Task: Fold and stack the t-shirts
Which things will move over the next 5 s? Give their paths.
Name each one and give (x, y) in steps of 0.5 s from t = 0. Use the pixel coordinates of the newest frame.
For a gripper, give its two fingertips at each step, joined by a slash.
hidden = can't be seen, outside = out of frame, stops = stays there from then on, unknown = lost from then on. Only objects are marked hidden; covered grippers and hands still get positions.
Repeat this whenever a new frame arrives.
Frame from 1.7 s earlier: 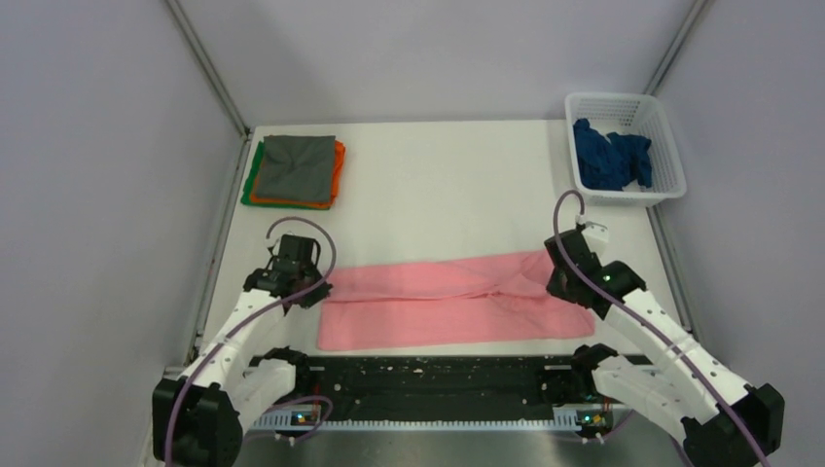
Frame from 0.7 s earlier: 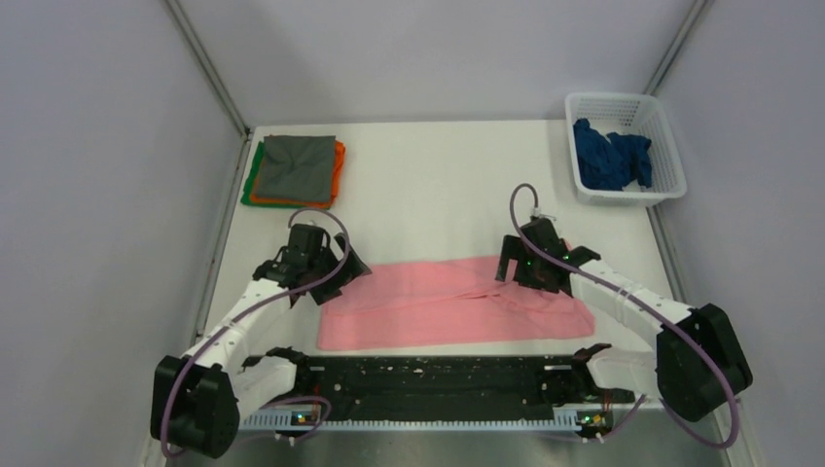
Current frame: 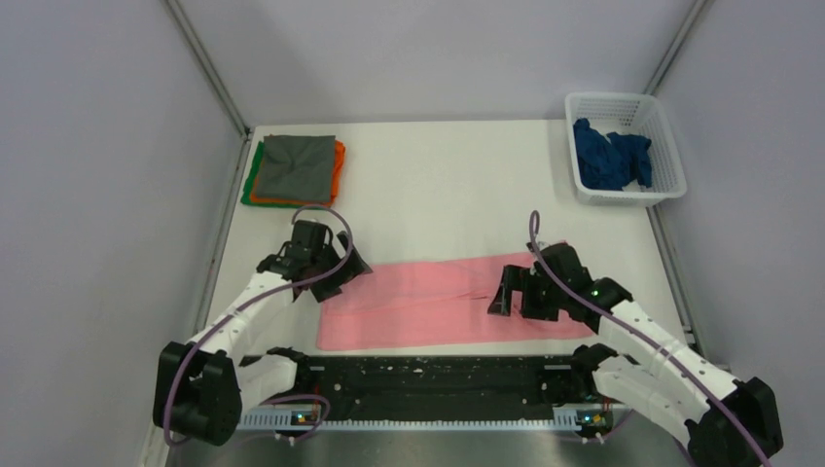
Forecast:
pink t-shirt: (455, 304) (445, 286) (434, 268) (433, 240) (437, 233) (437, 232) (437, 233) (437, 236) (440, 241) (441, 224) (442, 210)
robot's left gripper: (342, 290)/(370, 270) (348, 290)/(377, 272) (365, 300)/(395, 287) (412, 299)/(442, 289) (410, 297)/(442, 290) (366, 317)/(395, 310) (388, 316)/(388, 316) (388, 330)/(388, 330) (399, 328)/(399, 328) (408, 252)/(408, 252) (411, 209)/(411, 209)
robot's right gripper: (489, 310)/(522, 314) (498, 311)/(532, 320) (478, 240)/(507, 253) (448, 168)/(475, 170) (446, 158)/(474, 159) (443, 269)/(475, 261) (446, 337)/(470, 326) (463, 342)/(464, 342) (462, 338)/(463, 338) (465, 272)/(465, 272) (473, 228)/(474, 228)

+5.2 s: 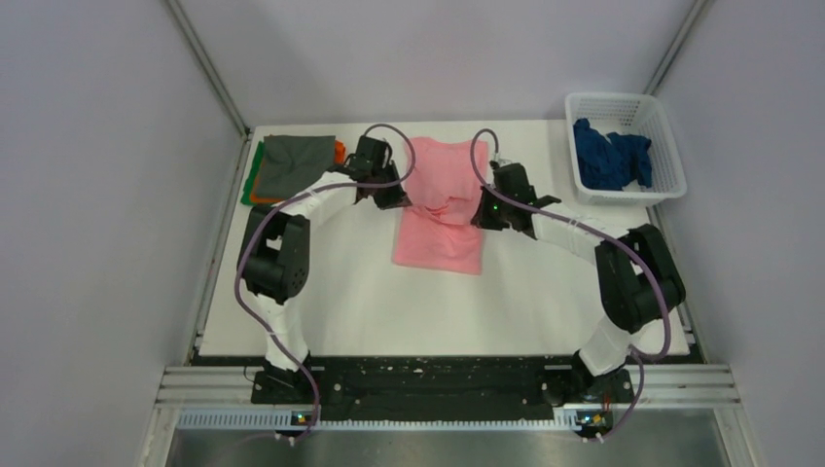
pink t-shirt: (442, 205) (442, 204) (442, 204) (442, 204) (442, 204) (442, 204) (442, 204) (436, 233) (436, 242) (436, 236) (436, 230)
robot's left gripper: (409, 203)/(409, 203) (391, 203)/(419, 190) (366, 265)/(395, 251) (360, 268)/(389, 253) (381, 266)/(404, 253) (400, 261)/(405, 259) (404, 258)/(404, 258) (390, 293)/(390, 293) (382, 281)/(382, 281) (389, 218)/(389, 218) (398, 191)/(398, 191)
robot's right gripper: (474, 222)/(474, 222) (463, 199)/(493, 205) (434, 237)/(462, 232) (426, 204)/(456, 201) (462, 233)/(493, 234) (467, 263)/(489, 267) (469, 268)/(474, 269) (470, 301)/(471, 301) (473, 294)/(473, 294) (487, 241)/(487, 241) (488, 211)/(488, 211)

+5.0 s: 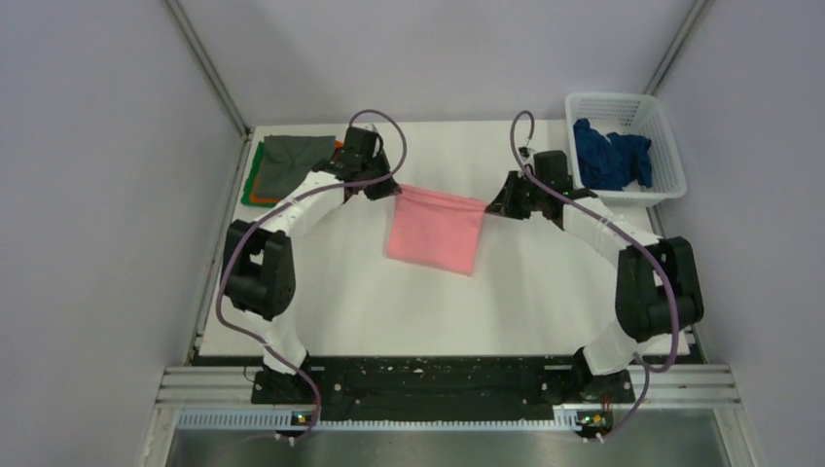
pink t-shirt: (436, 230) (434, 228) (434, 228) (424, 224) (396, 212) (361, 190) (334, 165) (320, 152) (312, 159) (301, 160) (297, 160)
robot's left gripper: (398, 190)/(398, 190) (388, 195)/(415, 184) (384, 218)/(412, 208) (407, 221)/(411, 220) (380, 200)/(380, 200) (329, 166)/(329, 166) (321, 133)/(321, 133) (300, 119)/(300, 119) (271, 139)/(271, 139) (260, 158)/(266, 156) (244, 176)/(264, 166)
robot's right gripper: (488, 210)/(488, 210) (477, 199)/(500, 206) (494, 220)/(525, 228) (505, 228)/(537, 235) (512, 229)/(545, 236) (515, 228)/(550, 235) (518, 228)/(553, 236) (519, 228)/(553, 236) (519, 231)/(554, 240) stops

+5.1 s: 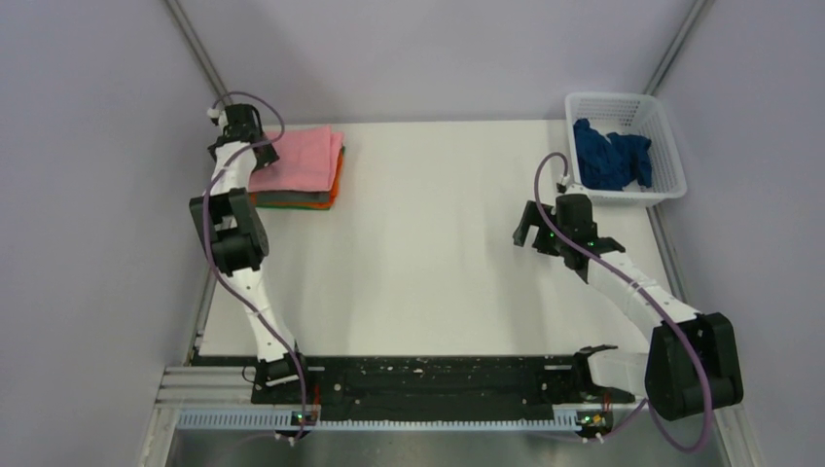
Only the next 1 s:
robot's left gripper: (236, 180)/(264, 164) (255, 156)/(284, 136) (326, 234)/(359, 224)
robot's right gripper: (516, 234)/(551, 242) (519, 227)/(553, 236) (540, 226)/(576, 240)

